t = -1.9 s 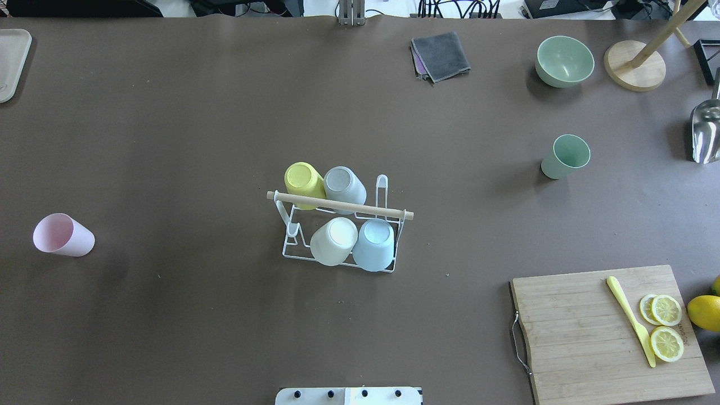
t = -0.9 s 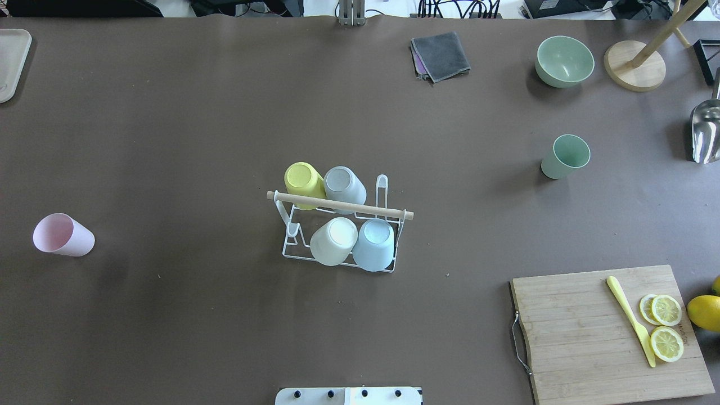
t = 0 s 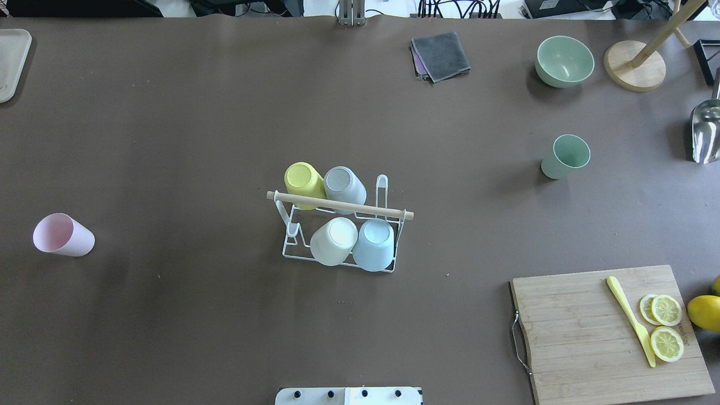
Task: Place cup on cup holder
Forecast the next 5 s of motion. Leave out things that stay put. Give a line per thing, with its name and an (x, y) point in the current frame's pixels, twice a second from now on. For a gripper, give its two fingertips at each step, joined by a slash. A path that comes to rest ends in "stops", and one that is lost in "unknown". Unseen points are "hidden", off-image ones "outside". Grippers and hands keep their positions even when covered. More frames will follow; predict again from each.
robot's left gripper: outside outside outside outside outside outside/(0, 162) outside/(39, 187) (19, 173)/(64, 190) (55, 188)/(89, 213) (59, 187)/(91, 214) (58, 193)/(88, 220)
robot's right gripper: outside outside outside outside outside outside outside outside (719, 128)/outside (659, 115)/(700, 109) (600, 108)/(640, 103)

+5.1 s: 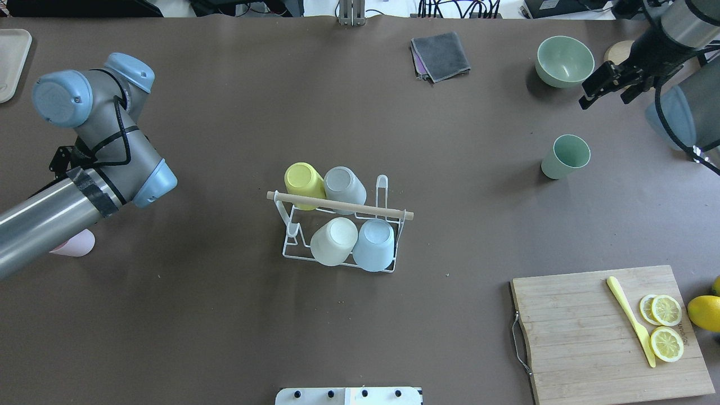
pink cup: (63, 235) (62, 236) (59, 237) (55, 237) (51, 233) (45, 216) (66, 208) (109, 202) (154, 193) (180, 201) (194, 221)
robot's left gripper: (58, 196)/(88, 222) (57, 208)/(84, 233) (51, 219)/(78, 242) (43, 224)/(69, 246) (36, 226)/(61, 245) (18, 197)/(42, 213) (66, 194)/(82, 209) (95, 189)/(106, 207) (155, 171)/(169, 194) (168, 191)/(184, 219) (184, 209)/(206, 235)
robot's right gripper: (583, 107)/(621, 101) (526, 115)/(563, 108) (509, 136)/(543, 123) (519, 132)/(550, 115) (519, 133)/(551, 118) (516, 145)/(547, 129) (512, 161)/(540, 144) (525, 163)/(547, 141) (532, 175)/(552, 151) (539, 180)/(557, 155) (550, 180)/(565, 153)

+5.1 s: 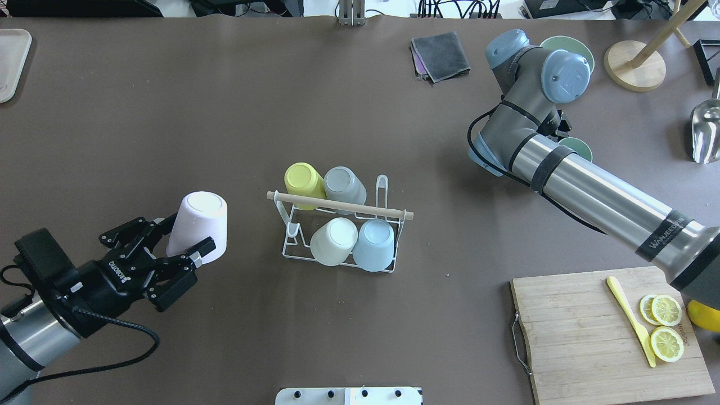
pink cup: (198, 227) (221, 231) (259, 225) (271, 207) (275, 198) (282, 202) (290, 214) (290, 221) (292, 231) stops
green cup: (568, 159) (571, 160) (581, 153) (584, 118) (566, 65) (562, 57) (563, 75) (535, 93) (479, 110) (421, 127) (381, 134)
robot's left gripper: (187, 215)/(212, 240) (207, 221)/(236, 246) (245, 216)/(275, 240) (258, 197)/(289, 218) (261, 188)/(292, 208) (267, 193)/(298, 212) (276, 205)/(306, 225) (274, 209)/(307, 231) (254, 203)/(295, 232) (193, 197)/(230, 233) (114, 175)/(148, 204)
robot's right gripper: (551, 182)/(567, 155) (553, 187)/(567, 161) (568, 179)/(576, 160) (578, 154)/(586, 136) (563, 114)/(572, 95) (551, 86)/(561, 63) (534, 101)/(549, 77) (498, 105)/(515, 82) (442, 117)/(458, 94) (386, 133)/(403, 106) (350, 140)/(369, 112)

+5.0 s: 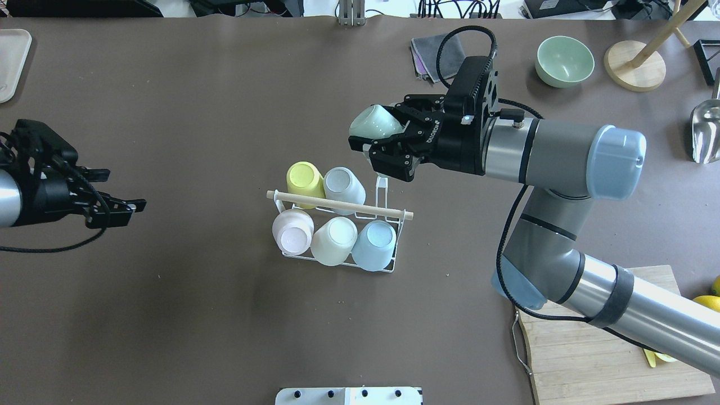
green cup: (380, 134) (363, 168) (368, 159) (372, 154) (373, 152) (372, 153) (374, 157) (377, 161) (380, 165) (381, 175) (381, 190)
robot's left gripper: (112, 175)/(145, 204) (8, 185)/(53, 196) outside outside outside outside outside outside outside outside outside
robot's right gripper: (350, 141)/(368, 113) (332, 175)/(351, 148) (340, 165)/(359, 139) (344, 156)/(363, 130) (349, 155)/(366, 130) (344, 155)/(362, 130) (349, 161)/(366, 137) (351, 165)/(368, 140) (356, 169)/(371, 143) (356, 174)/(373, 145) (361, 171)/(381, 134)

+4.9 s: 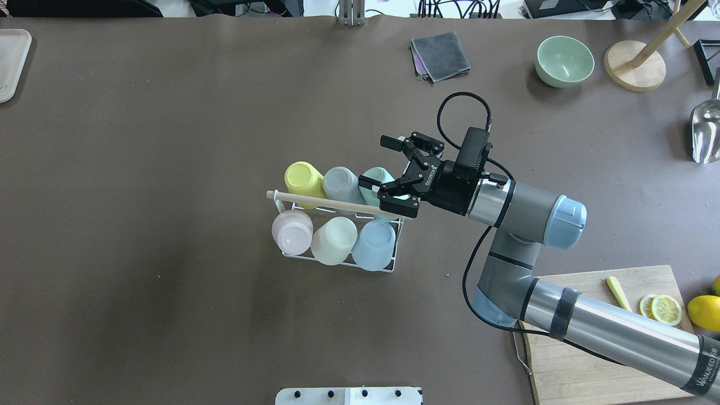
robot's right gripper: (359, 175)/(380, 138) (361, 143)/(384, 105) (376, 121)/(402, 83) (411, 101)/(444, 70) (481, 89)/(524, 68) (566, 118)/(614, 109) (672, 159)/outside outside outside outside outside

